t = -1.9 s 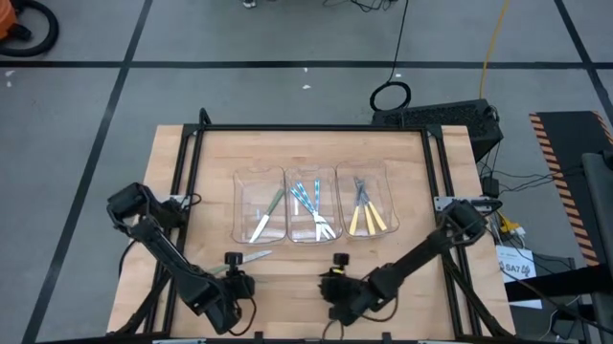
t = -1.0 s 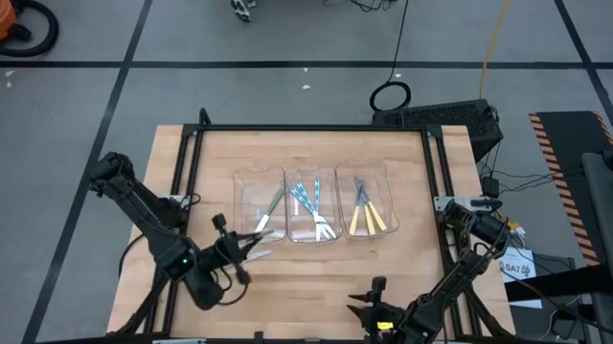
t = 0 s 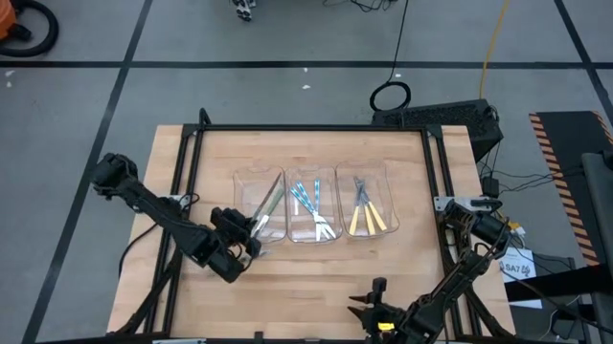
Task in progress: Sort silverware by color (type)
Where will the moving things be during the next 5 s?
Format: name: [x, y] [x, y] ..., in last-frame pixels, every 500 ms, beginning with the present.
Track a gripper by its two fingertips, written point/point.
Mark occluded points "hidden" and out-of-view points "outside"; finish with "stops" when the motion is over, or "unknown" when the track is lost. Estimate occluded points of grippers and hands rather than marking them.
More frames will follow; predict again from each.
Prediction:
green-handled knife: [265, 200] [263, 208] [263, 210] [261, 215] stops
robot's left gripper: [255, 218]/[257, 220] [255, 215]/[257, 217] [254, 217]/[257, 218] [253, 219]/[257, 222] [258, 219]/[263, 225] [251, 254]/[254, 261] [231, 277]/[235, 288] [226, 269]/[231, 281] [225, 259]/[231, 269] [224, 255]/[230, 265] [228, 250]/[232, 261]

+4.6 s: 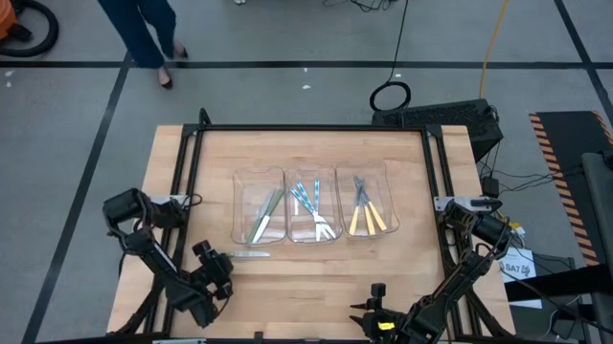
green-handled knife: [236, 254] [236, 254] [236, 254] [237, 257] [244, 267] [246, 271] [247, 274] [251, 277] [258, 285] [262, 289] [266, 294]
robot's left gripper: [225, 253]/[230, 264] [228, 248]/[232, 260] [229, 248]/[230, 257] [227, 251]/[228, 259] [237, 270]/[237, 279] [240, 275]/[241, 279] [236, 270]/[238, 274] [247, 277]/[248, 280] [254, 286]/[255, 290] [253, 296]/[257, 308] [252, 291]/[258, 301]
robot's right gripper: [349, 315]/[350, 306] [349, 315]/[350, 306] [350, 317]/[350, 308] [350, 318]/[351, 309] [350, 319]/[350, 310] [339, 318]/[339, 309] [333, 314]/[334, 304] [333, 315]/[333, 305] [331, 313]/[331, 304] [331, 314]/[331, 305] [328, 308]/[328, 299]

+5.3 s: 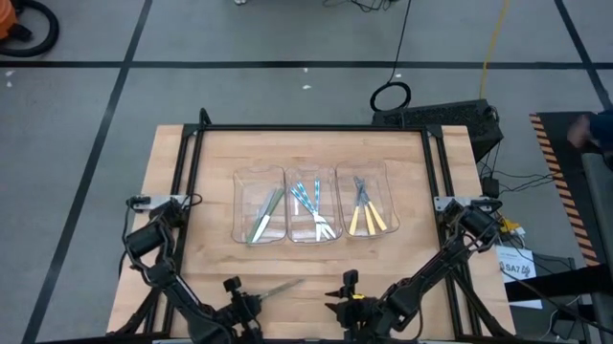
green-handled knife: [271, 292] [282, 289] [286, 289] [288, 287] [293, 283] [299, 280] [307, 285] [318, 268] [307, 240] [290, 211] [271, 189]
robot's left gripper: [258, 296]/[258, 298] [269, 292]/[269, 294] [270, 292]/[271, 293] [272, 286]/[273, 290] [272, 278]/[272, 285] [273, 279]/[273, 281] [284, 279]/[284, 281] [299, 263]/[299, 265] [290, 232]/[291, 235] [294, 229]/[295, 231] [260, 195]/[262, 197]
robot's right gripper: [324, 302]/[325, 294] [314, 296]/[313, 286] [307, 281]/[307, 272] [306, 277]/[306, 276] [306, 280]/[306, 279] [309, 282]/[309, 279] [340, 305]/[341, 295] [356, 323]/[356, 314] [363, 337]/[363, 327] [363, 336]/[363, 326] [357, 326]/[357, 317]

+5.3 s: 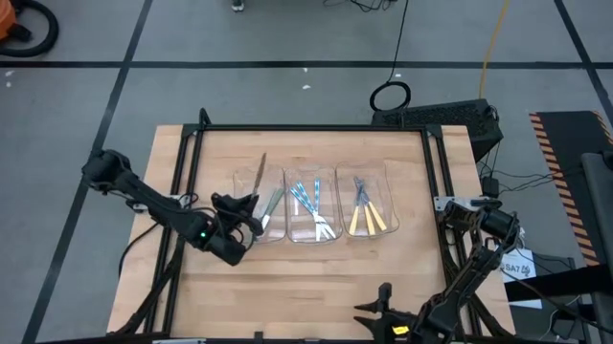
green-handled knife: [258, 183] [255, 197] [252, 211] stops
robot's left gripper: [256, 194]/[258, 195] [261, 200]/[264, 201] [261, 201]/[265, 203] [275, 207]/[278, 210] [298, 229]/[298, 230] [302, 211]/[302, 211] [273, 202]/[273, 202] [254, 199]/[254, 199] [250, 202]/[250, 202] [247, 202]/[247, 202] [240, 201]/[240, 201]
robot's right gripper: [354, 318]/[354, 308] [351, 305]/[351, 296] [351, 305]/[351, 297] [357, 294]/[358, 287] [374, 264]/[374, 264] [379, 231]/[379, 231] [380, 219]/[380, 219] [377, 215]/[377, 215] [374, 212]/[374, 212] [373, 210]/[373, 210] [374, 204]/[374, 204]

